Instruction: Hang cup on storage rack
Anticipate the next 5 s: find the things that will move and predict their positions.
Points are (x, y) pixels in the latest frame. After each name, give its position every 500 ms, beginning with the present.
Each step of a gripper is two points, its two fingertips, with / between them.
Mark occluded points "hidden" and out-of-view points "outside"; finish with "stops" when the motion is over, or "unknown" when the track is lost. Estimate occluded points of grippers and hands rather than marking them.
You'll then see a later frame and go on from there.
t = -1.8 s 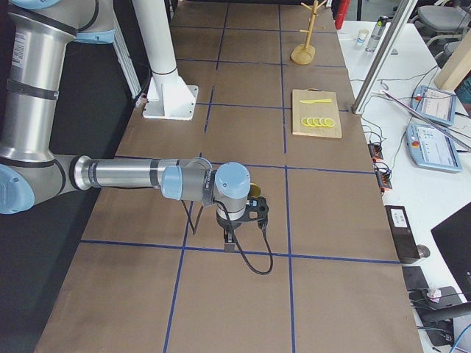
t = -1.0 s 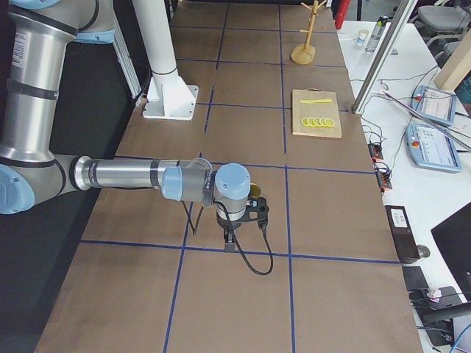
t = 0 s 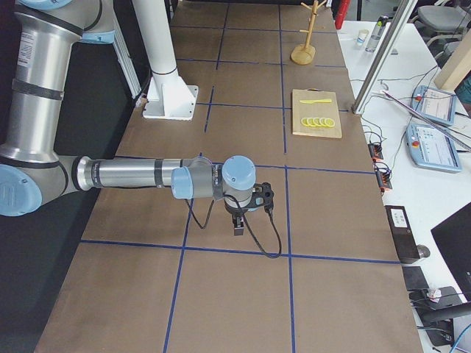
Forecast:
blue cup with yellow interior: (250, 198) (250, 198) (250, 198) (250, 198) (252, 188) (258, 160) (257, 133) (254, 105) stops
robot's right gripper: (236, 204)/(238, 228) (245, 189)/(245, 210) (246, 189)/(247, 209) (250, 194)/(250, 212) (249, 201)/(250, 207) (256, 174)/(256, 175) (256, 122)/(255, 123) (251, 99)/(251, 99) (251, 99)/(251, 99) (251, 99)/(250, 102) (260, 84)/(254, 97)

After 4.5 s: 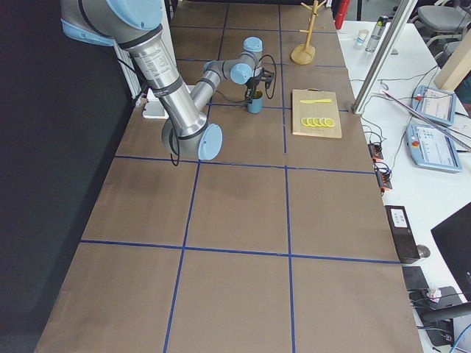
robot's left gripper: outside outside outside/(257, 1) (265, 21)/(257, 25) (264, 52)/(254, 58) (260, 73)/(248, 78) (259, 77)/(247, 82) (253, 83)/(240, 90) (251, 88)/(240, 94) (253, 89)/(244, 95) (252, 92)/(244, 97)
robot's right gripper: (251, 100)/(250, 102) (259, 85)/(254, 97) (268, 89)/(261, 104) (270, 111)/(265, 128) (271, 115)/(266, 132) (269, 116)/(263, 134) stops

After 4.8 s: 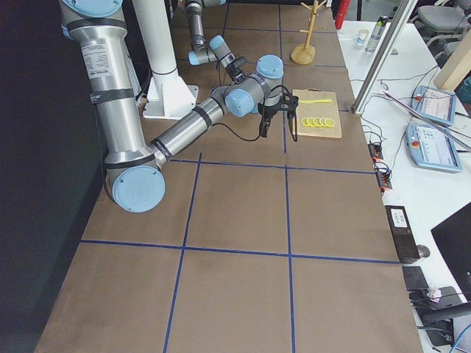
blue cup with yellow interior: (255, 102) (255, 102) (255, 102) (255, 102) hidden hidden (303, 52) (308, 43) (314, 32) (320, 20) (320, 17)
robot's left gripper: (253, 91)/(245, 96) (250, 93)/(244, 98) (249, 95)/(244, 97) (248, 94)/(246, 96) (260, 83)/(258, 85) (277, 71)/(276, 72) (290, 53)/(291, 52) (296, 42)/(298, 40) (304, 29)/(306, 26) (310, 17)/(312, 13) (311, 12)/(313, 9)

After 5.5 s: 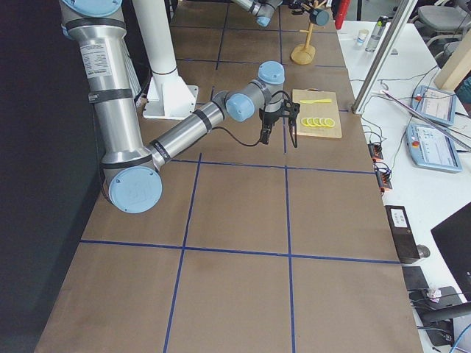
robot's left gripper: (311, 12)/(313, 8) (309, 13)/(311, 10) (307, 14)/(310, 10) (304, 17)/(310, 7) (295, 17)/(303, 2) (291, 17)/(295, 6) (291, 14)/(293, 10) (291, 6)/(290, 9) (289, 3)/(288, 9) outside/(286, 7) outside/(276, 2)
robot's right gripper: (272, 126)/(266, 143) (272, 126)/(266, 143) (272, 125)/(266, 142) (272, 124)/(266, 142) (272, 124)/(266, 142) (272, 123)/(266, 141) (277, 129)/(272, 147) (280, 142)/(277, 160) (279, 167)/(279, 187) (274, 198)/(277, 220) (269, 206)/(272, 229)

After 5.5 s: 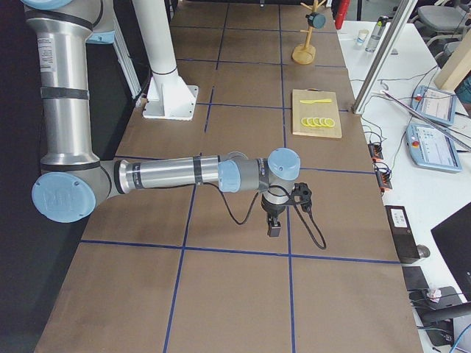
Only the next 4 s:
robot's left gripper: (262, 3)/(261, 8) outside/(257, 4) outside outside stops
robot's right gripper: (267, 210)/(270, 233) (267, 210)/(270, 234) (264, 215)/(267, 240) (255, 225)/(258, 251) (249, 234)/(251, 260) (250, 234)/(254, 260) stops

